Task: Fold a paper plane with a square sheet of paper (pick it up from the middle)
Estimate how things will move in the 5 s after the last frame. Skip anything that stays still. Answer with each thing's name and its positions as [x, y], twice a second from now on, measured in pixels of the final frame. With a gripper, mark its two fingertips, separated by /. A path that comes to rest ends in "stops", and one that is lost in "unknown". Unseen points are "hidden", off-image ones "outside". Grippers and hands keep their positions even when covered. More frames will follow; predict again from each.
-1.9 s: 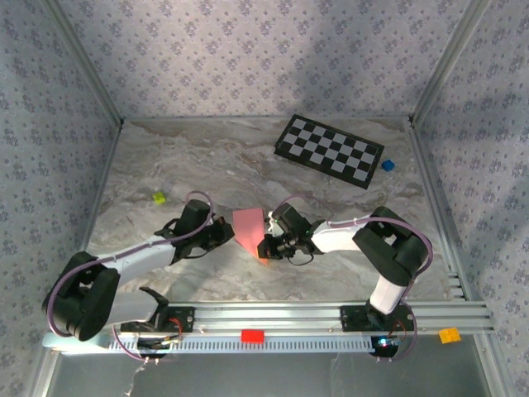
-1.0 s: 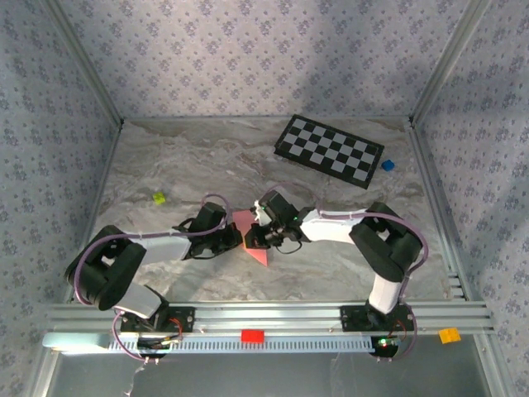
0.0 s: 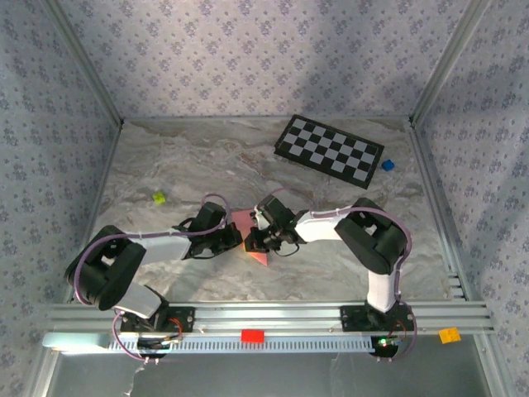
robot's left gripper: [241, 240]/[241, 240] [241, 240]/[241, 240] [240, 241]/[240, 241] [238, 248]/[238, 248] [235, 247]/[236, 246] [222, 243]/[231, 237] [224, 244]/[232, 236] [229, 247]/[235, 241] [230, 240]/[236, 234] stops
robot's right gripper: [246, 250]/[246, 250] [257, 258]/[258, 259] [270, 259]/[272, 259] [278, 244]/[285, 245] [277, 240]/[288, 241] [265, 244]/[275, 245] [260, 242]/[268, 243] [264, 238]/[273, 239] [276, 236]/[286, 239] [284, 223]/[293, 225] [282, 232]/[290, 232]

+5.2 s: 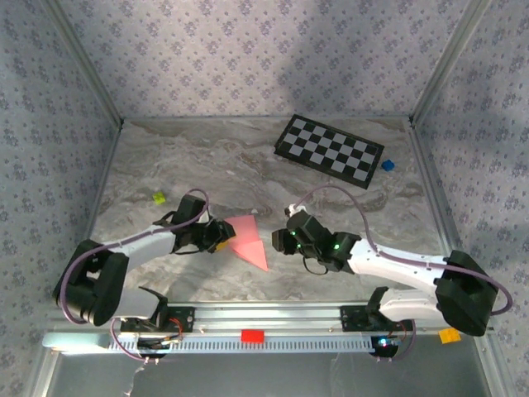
robot's left gripper: [228, 242]/[235, 236] [234, 238]/[238, 233] [238, 230]/[238, 230] stops
robot's right gripper: [275, 236]/[283, 235] [263, 248]/[271, 243] [257, 257]/[263, 250] [256, 255]/[261, 248] [254, 253]/[259, 247] [255, 252]/[261, 244] [255, 254]/[262, 245] [253, 254]/[260, 244] [254, 252]/[260, 243] [255, 250]/[259, 243] [257, 248]/[259, 245]

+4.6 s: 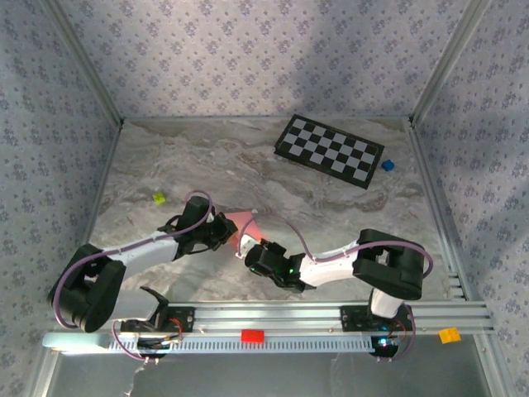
robot's left gripper: [237, 231]/[237, 230] [236, 231]/[237, 230] [237, 228]/[238, 228] [229, 232]/[239, 222] [224, 233]/[235, 222] [225, 233]/[236, 220] [229, 230]/[240, 217] [233, 226]/[234, 225] stops

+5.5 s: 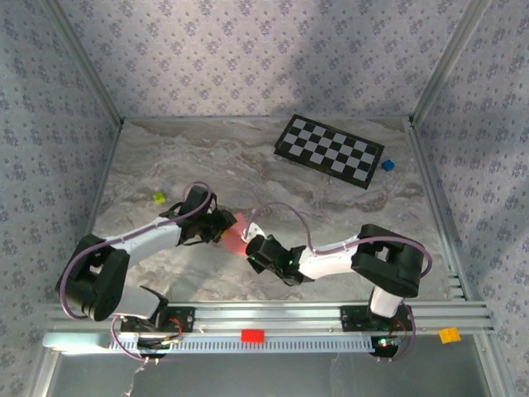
robot's left gripper: [228, 231]/[235, 224] [221, 229]/[228, 221] [230, 227]/[230, 227] [239, 228]/[239, 228] stops

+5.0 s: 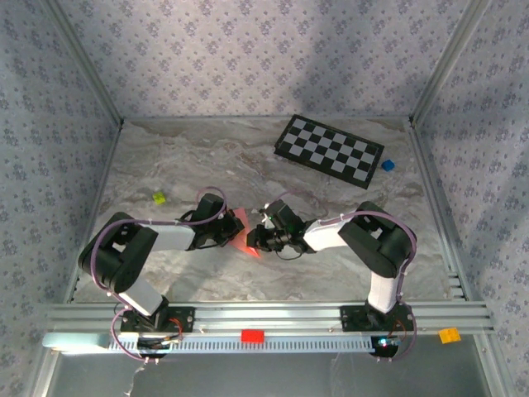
robot's right gripper: [247, 244]/[249, 244] [250, 246]/[252, 247] [251, 247]/[253, 248] [253, 250]/[255, 250] [256, 253]/[257, 253] [259, 256]/[260, 256] [261, 258]/[261, 258] [260, 256]/[263, 256] [247, 247]/[247, 247] [252, 254]/[252, 254] [254, 257]/[254, 257]

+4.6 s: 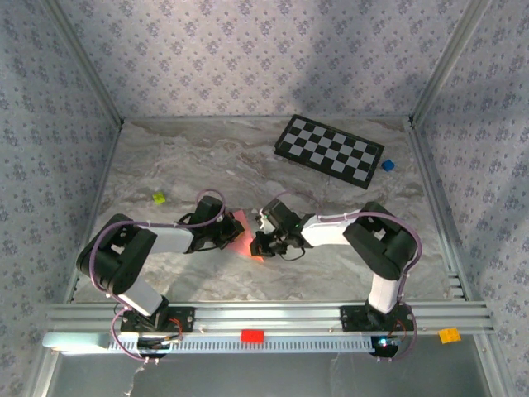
robot's right gripper: [252, 254]/[252, 254] [254, 259]/[255, 259] [248, 243]/[249, 243] [248, 244]/[248, 244] [251, 249]/[251, 249] [257, 255]/[257, 255] [247, 252]/[247, 252] [255, 254]/[256, 254] [260, 252]/[260, 252] [250, 254]/[251, 254] [253, 255]/[254, 255]

